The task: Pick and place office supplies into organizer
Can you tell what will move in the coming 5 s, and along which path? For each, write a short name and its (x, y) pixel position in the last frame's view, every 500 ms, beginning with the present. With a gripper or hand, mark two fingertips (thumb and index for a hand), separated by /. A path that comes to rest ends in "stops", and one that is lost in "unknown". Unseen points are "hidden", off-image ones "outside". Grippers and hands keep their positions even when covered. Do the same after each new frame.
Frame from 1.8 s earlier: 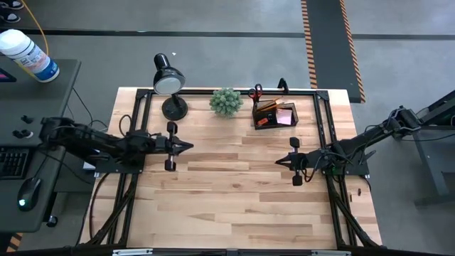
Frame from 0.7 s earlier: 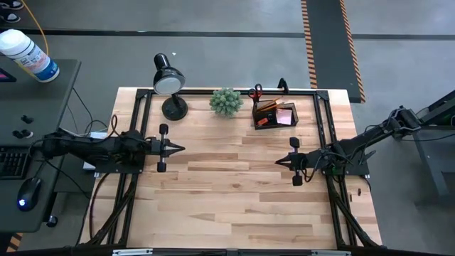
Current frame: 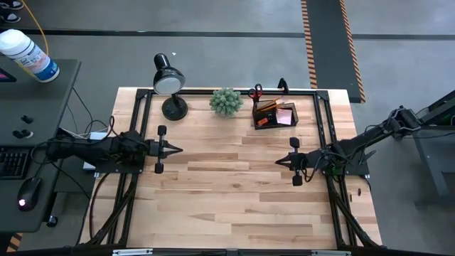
robot's right gripper: (274, 163)/(274, 163) (274, 164)/(274, 164) (279, 158)/(279, 158) (282, 154)/(282, 154) (290, 153)/(290, 153) (290, 155)/(290, 155) (286, 152)/(286, 152) stops

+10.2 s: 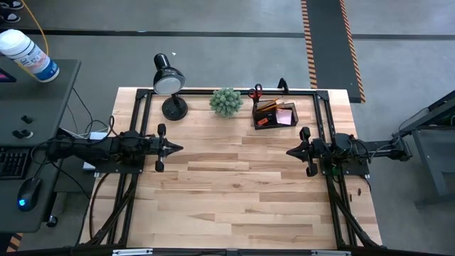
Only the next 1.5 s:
human hand: outside outside (4, 206)/(17, 191) (11, 197)/(22, 185)

